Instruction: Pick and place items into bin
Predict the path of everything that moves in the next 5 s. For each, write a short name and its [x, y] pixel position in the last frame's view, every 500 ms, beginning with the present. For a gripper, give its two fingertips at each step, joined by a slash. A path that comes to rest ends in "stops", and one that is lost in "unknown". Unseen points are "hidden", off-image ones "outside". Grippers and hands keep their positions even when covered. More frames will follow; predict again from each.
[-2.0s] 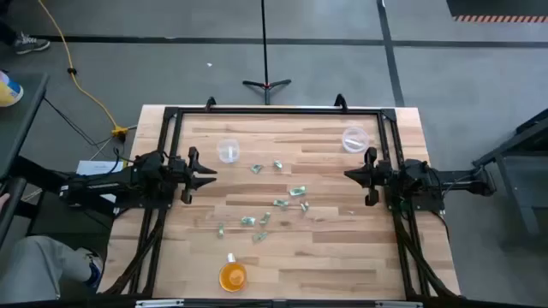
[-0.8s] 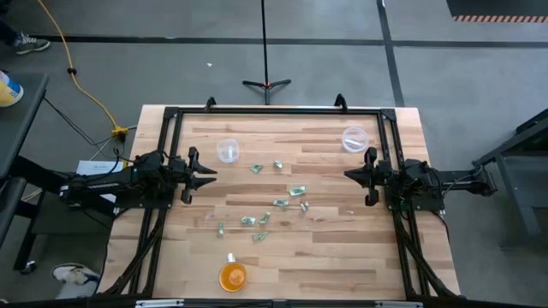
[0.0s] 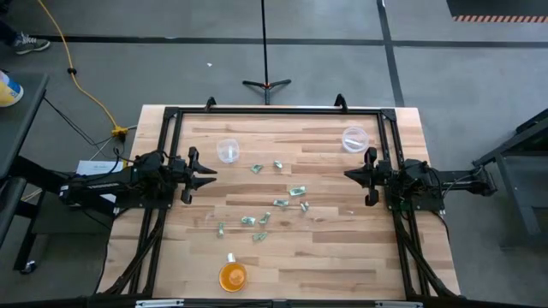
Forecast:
robot's left gripper: [217, 172]/[216, 180] [217, 172]/[216, 180] [217, 172]/[216, 180] [217, 172]/[216, 180] [217, 170]/[216, 177] [216, 159]/[217, 166] stops
robot's right gripper: [345, 173]/[345, 173] [345, 173]/[345, 173] [345, 173]/[345, 173] [345, 173]/[345, 173] [345, 167]/[345, 166] [332, 170]/[334, 157] [307, 182]/[306, 170] [296, 187]/[295, 176] [299, 193]/[298, 183] stops

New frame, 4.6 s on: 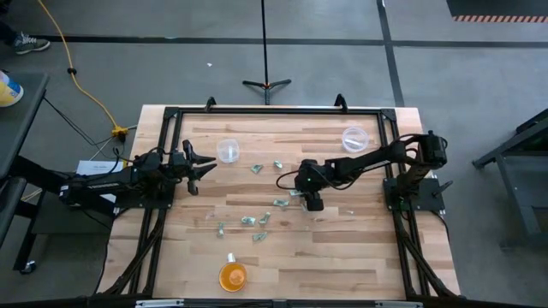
robot's right gripper: [300, 195]/[299, 184] [300, 190]/[299, 185] [302, 167]/[302, 166] [334, 144]/[334, 143] [353, 140]/[353, 139] [356, 138]/[358, 135] [297, 144]/[299, 134] [280, 164]/[283, 152] [275, 170]/[277, 159] stops

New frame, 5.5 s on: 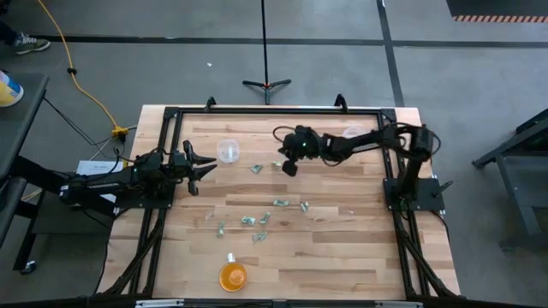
green wrapped candy: [277, 164] [277, 164] [277, 164] hidden hidden hidden hidden hidden [352, 141] [352, 141] hidden
robot's right gripper: [279, 150]/[279, 150] [275, 167]/[277, 157] [275, 169]/[277, 159] [275, 161]/[275, 161] [308, 140]/[308, 140] [353, 140]/[353, 140] [352, 140]/[356, 137] [304, 184]/[302, 174] [306, 210]/[304, 200] [303, 205]/[303, 203] [324, 158]/[324, 158]

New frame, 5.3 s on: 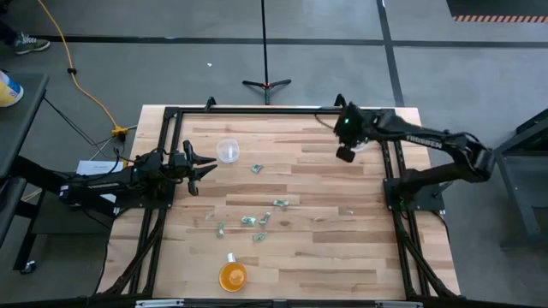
robot's left gripper: [216, 159]/[217, 166] [216, 159]/[217, 166] [216, 159]/[217, 166] [215, 156]/[217, 163] [214, 154]/[216, 162] [225, 145]/[230, 161] [259, 152]/[263, 168] [257, 154]/[265, 165] [257, 160]/[265, 171] [258, 159]/[266, 171] [260, 156]/[268, 168]
robot's right gripper: [341, 139]/[341, 139] [351, 140]/[353, 137] [311, 141]/[312, 134] [327, 153]/[329, 150] [340, 154]/[340, 151] [340, 153]/[340, 151] [339, 158]/[339, 156] stops

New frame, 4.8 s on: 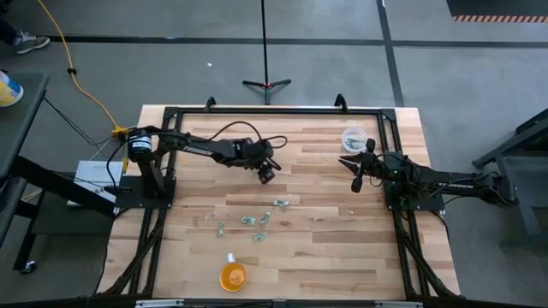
robot's left gripper: [263, 155]/[271, 167] [258, 157]/[266, 170] [260, 161]/[265, 173] [262, 167]/[263, 169] [251, 152]/[251, 153] [241, 145]/[241, 146] [234, 146]/[235, 147] [232, 143]/[233, 148] [268, 154]/[268, 163] [285, 187]/[282, 199] [283, 195]/[280, 211]

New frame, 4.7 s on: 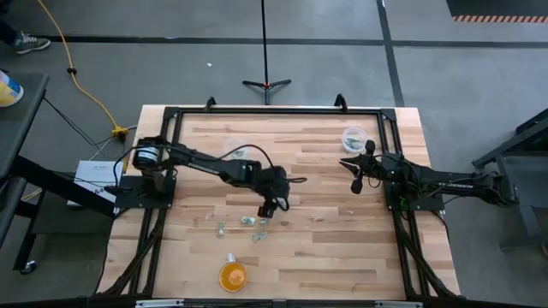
green wrapped candy: [281, 203] [281, 203] hidden hidden hidden hidden hidden [236, 151] [236, 151] hidden hidden
robot's left gripper: [286, 192]/[282, 208] [283, 196]/[280, 209] [271, 188]/[271, 190] [250, 151]/[250, 152] [237, 146]/[238, 148] [237, 143]/[240, 155] [267, 188]/[263, 201] [254, 209]/[252, 222] [250, 209]/[249, 221] [250, 216]/[250, 220] [249, 178]/[249, 179]

